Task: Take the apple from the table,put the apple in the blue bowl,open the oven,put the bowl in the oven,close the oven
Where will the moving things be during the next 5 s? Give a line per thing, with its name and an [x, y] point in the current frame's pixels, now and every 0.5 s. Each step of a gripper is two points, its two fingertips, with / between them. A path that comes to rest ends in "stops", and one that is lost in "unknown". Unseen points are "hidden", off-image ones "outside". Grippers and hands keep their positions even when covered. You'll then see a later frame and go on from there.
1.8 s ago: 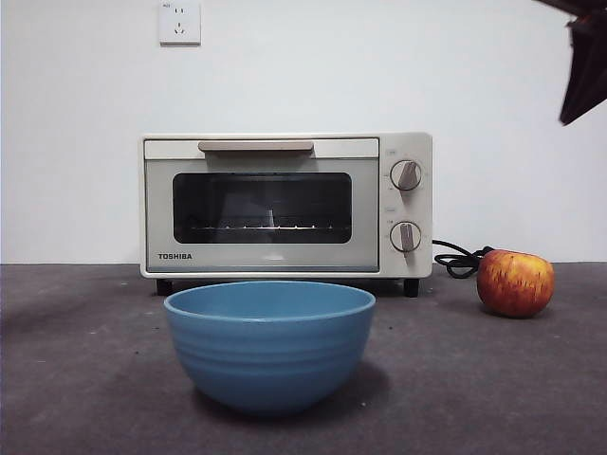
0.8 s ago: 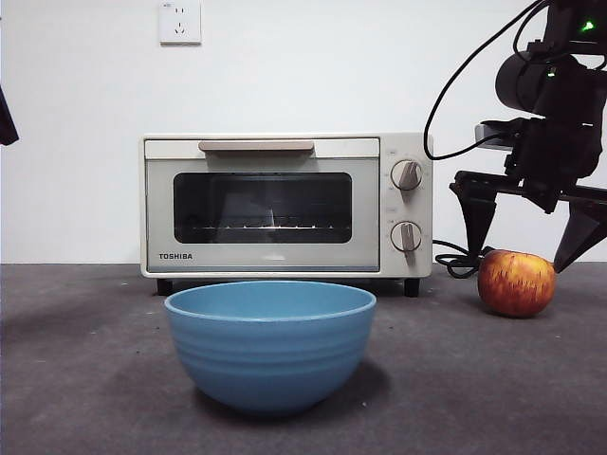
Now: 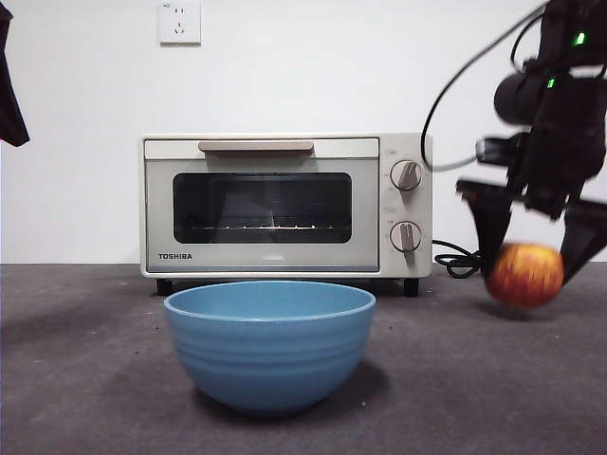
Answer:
red-yellow apple: [525, 276] [502, 126] [309, 76] [278, 213] [271, 287] [265, 328] stops
toaster oven door: [262, 205] [262, 205] [262, 205] [262, 205] [262, 205] [262, 205] [262, 205] [261, 205] [259, 207] [252, 230] [248, 250]
left gripper: [17, 146]/[28, 140] [20, 145]/[32, 139] [41, 142]/[52, 137] [32, 147]/[46, 141] [32, 147]/[46, 141] [88, 119]/[96, 112] [203, 89]/[208, 83] [232, 132]/[237, 128] [236, 154]/[241, 150] [209, 210]/[215, 205] [186, 254]/[194, 249]
right gripper: [487, 278]/[560, 286] [455, 124]/[541, 142] [252, 66]/[360, 109] [223, 215]/[332, 221] [210, 313]/[325, 301] [264, 223]/[390, 219] [471, 85]/[574, 44] [587, 146]/[605, 148] [581, 133]/[605, 141] [561, 114]/[605, 127] [559, 110]/[605, 126]

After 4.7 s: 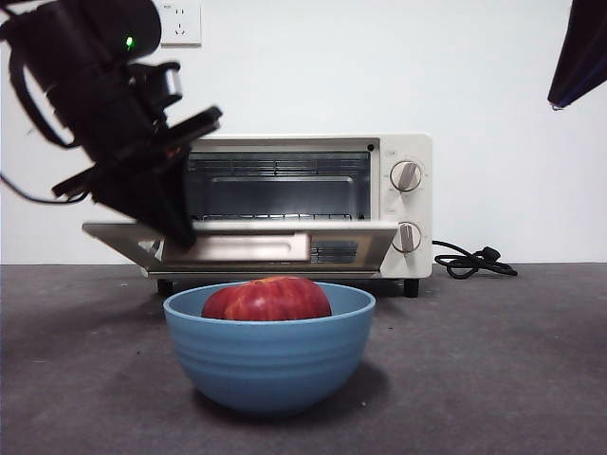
red-yellow apple: [267, 328] [267, 328] [267, 328] [267, 328] [267, 328] [274, 321] [265, 226] [270, 185] [307, 193] stops
blue bowl: [269, 346] [269, 346] [269, 346] [269, 346] [269, 346] [273, 337] [262, 239] [270, 196] [305, 202] [309, 208] [309, 209]
toaster oven door: [249, 246] [247, 253] [245, 280] stops
left gripper: [187, 248]/[194, 243] [186, 260]/[193, 254] [173, 262]/[182, 257] [71, 124]/[83, 116] [12, 59]/[21, 52] outside outside outside outside outside outside
right gripper: [555, 108]/[605, 123] [562, 111]/[605, 128] [557, 120]/[603, 138] [443, 226]/[498, 252] [354, 275]/[410, 298] [345, 299]/[375, 307] [329, 227]/[338, 231] [321, 192]/[326, 198] [350, 196]/[355, 201] [346, 195]/[369, 203] [345, 194]/[379, 204]

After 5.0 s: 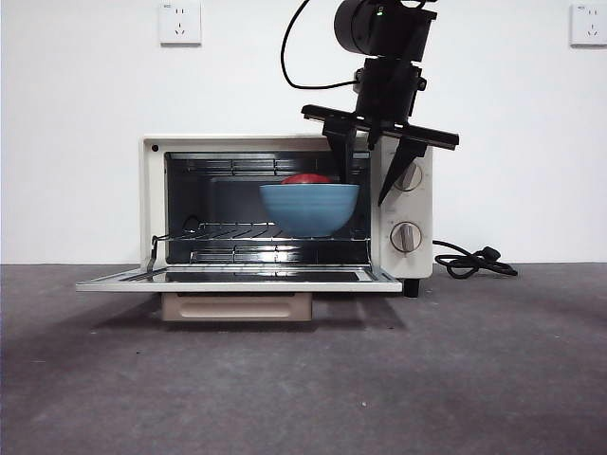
toaster oven door: [245, 280] [245, 280] [245, 280] [245, 280] [245, 280] [245, 280] [245, 277] [251, 242] [259, 208] stops
left gripper: outside outside outside [41, 155]/[53, 149] [33, 239]/[44, 233] [67, 300]/[75, 295] [89, 315]/[95, 310] [114, 253]/[119, 247] [149, 164]/[153, 159] [151, 74]/[155, 68] outside
right gripper: [344, 195]/[378, 206] [355, 165]/[391, 172] [379, 76]/[415, 76] outside outside outside outside outside outside outside outside

